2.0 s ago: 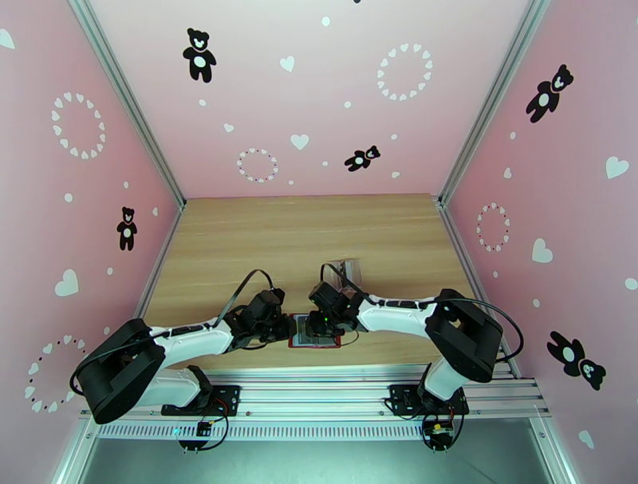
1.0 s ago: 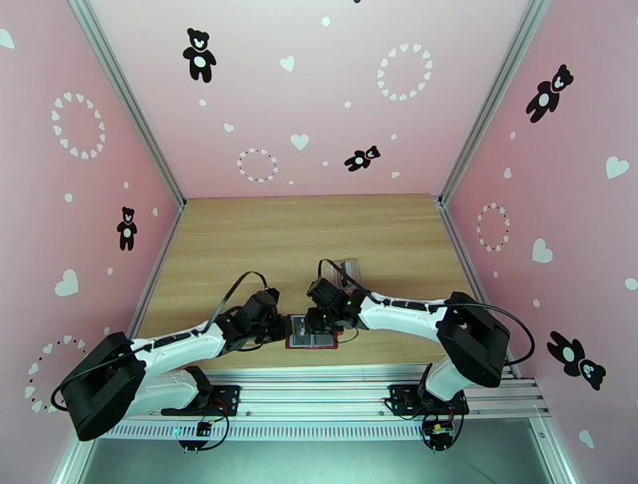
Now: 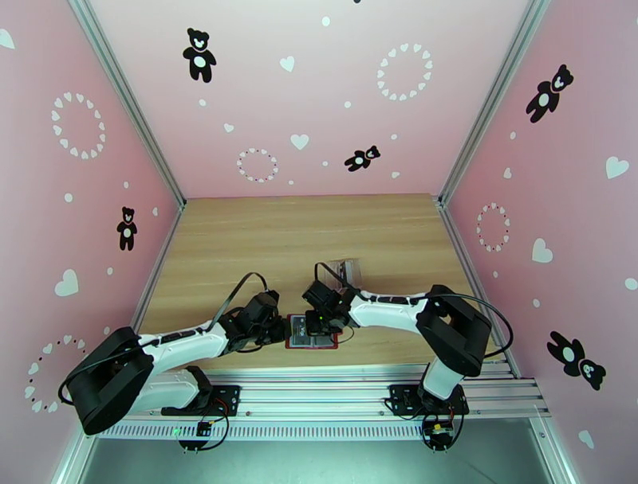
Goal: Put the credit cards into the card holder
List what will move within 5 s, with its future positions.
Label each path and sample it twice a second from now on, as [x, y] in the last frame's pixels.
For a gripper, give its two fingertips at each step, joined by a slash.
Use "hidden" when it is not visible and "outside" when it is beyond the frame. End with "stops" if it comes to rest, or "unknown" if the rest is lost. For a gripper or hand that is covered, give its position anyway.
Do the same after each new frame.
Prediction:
black credit card: [301, 331] [300, 331] [300, 331] [300, 330] [301, 329] [307, 329] [316, 329] [321, 330] stops
left gripper: [289, 335]/[289, 328] [289, 334]/[289, 327] [291, 334]/[291, 327] [293, 334]/[293, 327] [295, 334]/[295, 327] [303, 333]/[303, 326] [314, 332]/[314, 325] [317, 330]/[317, 323] [315, 322]/[315, 315] [318, 298]/[318, 291] [325, 289]/[325, 283]
right gripper: [310, 333]/[310, 327] [310, 333]/[310, 327] [310, 333]/[310, 327] [310, 333]/[310, 327] [310, 333]/[310, 327] [320, 331]/[320, 324] [338, 327]/[338, 320] [347, 314]/[347, 307] [348, 293]/[350, 287] [338, 273]/[345, 272] [337, 273]/[345, 272]

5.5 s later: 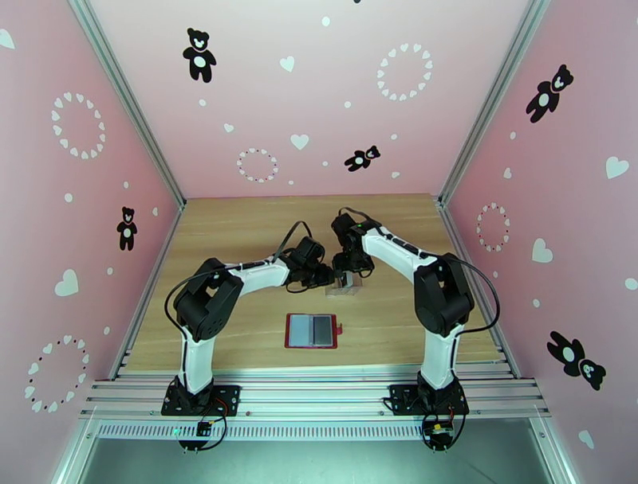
black credit card: [343, 274] [344, 274] [345, 274] [346, 274] [347, 274] [346, 274] [345, 275] [342, 287] [328, 313] [318, 328] [316, 328]
left gripper: [332, 281]/[332, 275] [333, 281]/[333, 275] [334, 281]/[334, 275] [334, 281]/[334, 275] [334, 281]/[334, 275] [332, 279]/[332, 273] [329, 276]/[329, 270] [313, 291]/[313, 284] [299, 318]/[299, 311] [293, 333]/[293, 326] [294, 333]/[294, 326]
right gripper: [337, 273]/[345, 273] [339, 273]/[346, 273] [342, 272]/[348, 272] [343, 271]/[348, 271] [344, 270]/[348, 270] [346, 270]/[348, 269] [348, 271]/[349, 267] [349, 282]/[349, 277] [336, 308]/[336, 303] [325, 323]/[325, 318] [323, 323]/[323, 318]

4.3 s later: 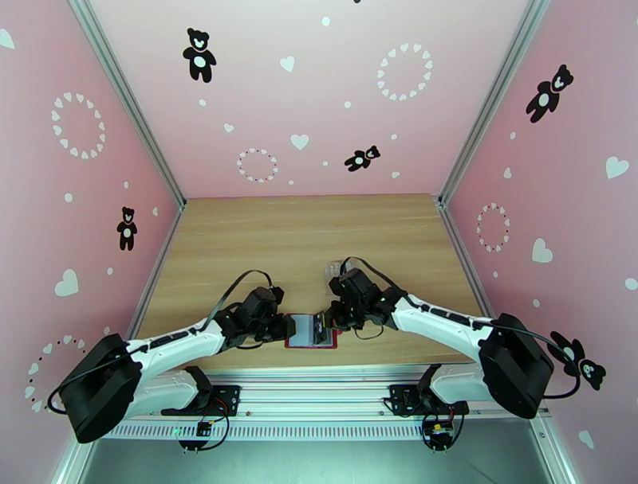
right gripper: [326, 323]/[326, 318] [324, 323]/[324, 318] [322, 324]/[322, 319] [322, 324]/[322, 319] [320, 325]/[320, 320] [319, 325]/[319, 320] [316, 326]/[316, 321] stops

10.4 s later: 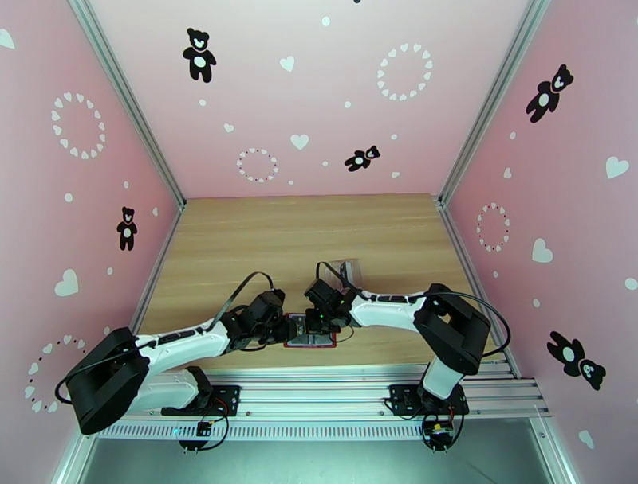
black credit card: [300, 329] [300, 329] [300, 329] [305, 329] [314, 329] [323, 330] stops
left gripper: [294, 334]/[294, 327] [293, 334]/[293, 327] [294, 334]/[294, 327] [301, 333]/[301, 326] [312, 331]/[312, 324] [324, 330]/[324, 323] [314, 324]/[314, 317] [304, 317]/[304, 310] [306, 303]/[306, 296] [323, 280]/[323, 274] [332, 279]/[332, 273]
right gripper: [309, 331]/[309, 325] [309, 331]/[309, 325] [309, 331]/[309, 325] [318, 328]/[318, 322] [332, 325]/[332, 318] [347, 321]/[347, 314] [346, 307]/[346, 300] [345, 294]/[345, 286] [343, 282]/[346, 277] [340, 276]/[347, 274] [340, 275]/[348, 274]

